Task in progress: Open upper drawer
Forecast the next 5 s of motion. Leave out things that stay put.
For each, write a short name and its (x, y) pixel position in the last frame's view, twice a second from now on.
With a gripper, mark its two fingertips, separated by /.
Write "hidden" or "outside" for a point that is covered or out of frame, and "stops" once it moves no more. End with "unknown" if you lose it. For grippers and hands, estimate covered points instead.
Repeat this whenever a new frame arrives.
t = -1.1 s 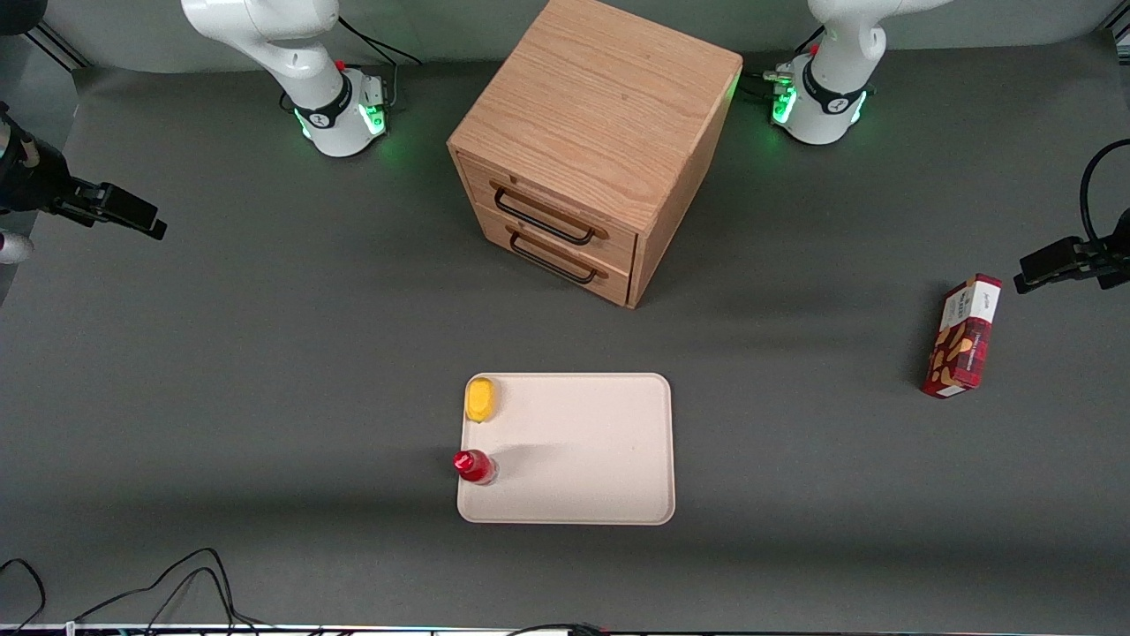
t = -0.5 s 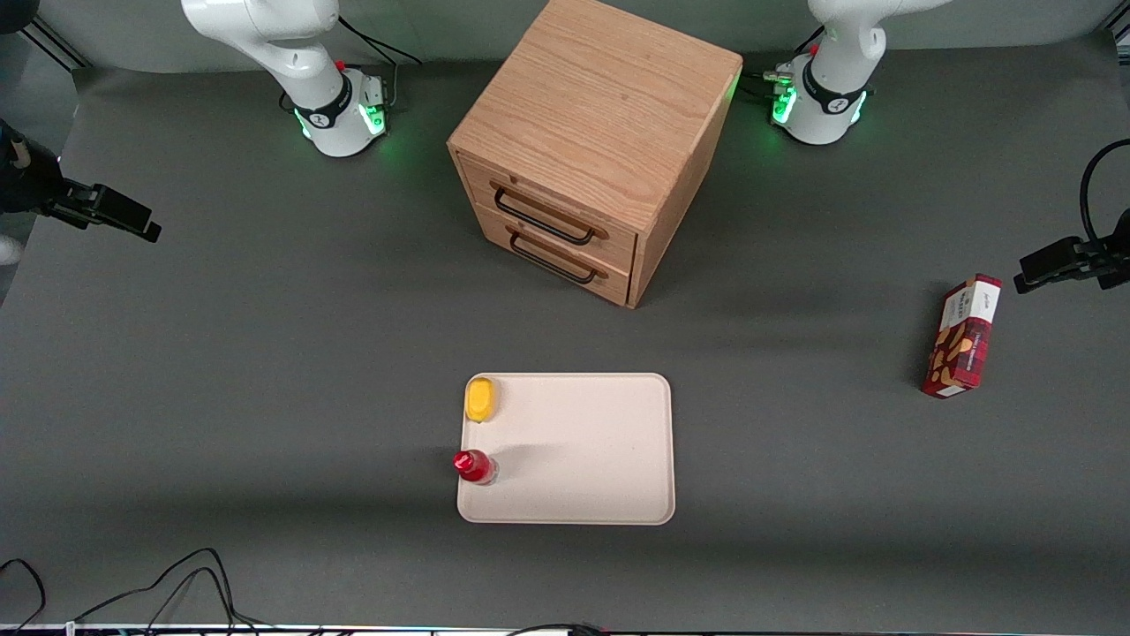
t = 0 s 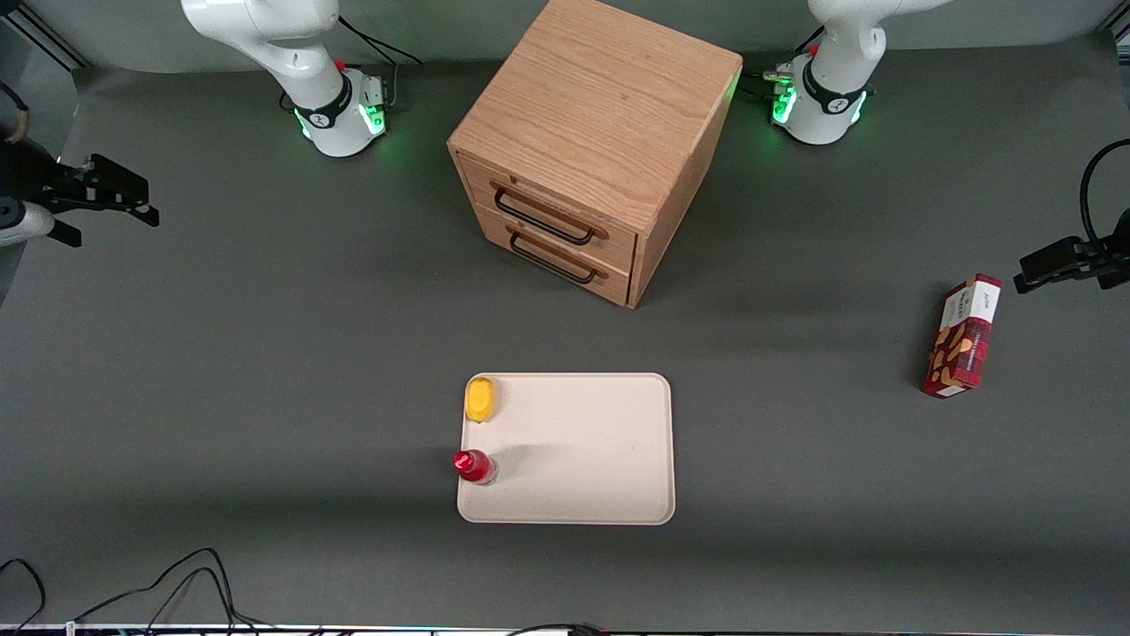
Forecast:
wooden upper drawer with black handle: (581, 154) (581, 154) (581, 154) (581, 154) (581, 154) (581, 154) (565, 180) (547, 210) (527, 242) (508, 274) (508, 274)
gripper: (86, 241)/(157, 221) (209, 246)/(264, 202) (394, 264)/(427, 211) (475, 266)/(503, 215) (510, 260)/(538, 214) (514, 260)/(543, 215) (496, 291)/(527, 249) (469, 319)/(502, 279) (443, 352)/(477, 313) (421, 389)/(457, 352) (410, 395)/(447, 356)

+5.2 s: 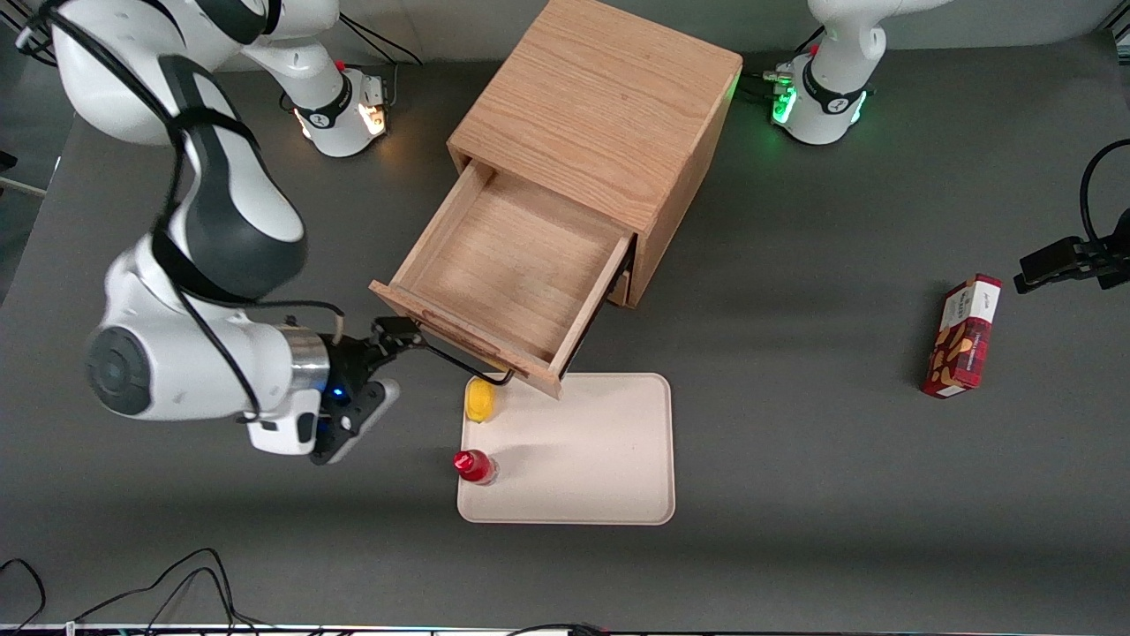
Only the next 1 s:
gripper: (385, 387)/(424, 344) (200, 305)/(259, 268) (79, 198)/(148, 187)

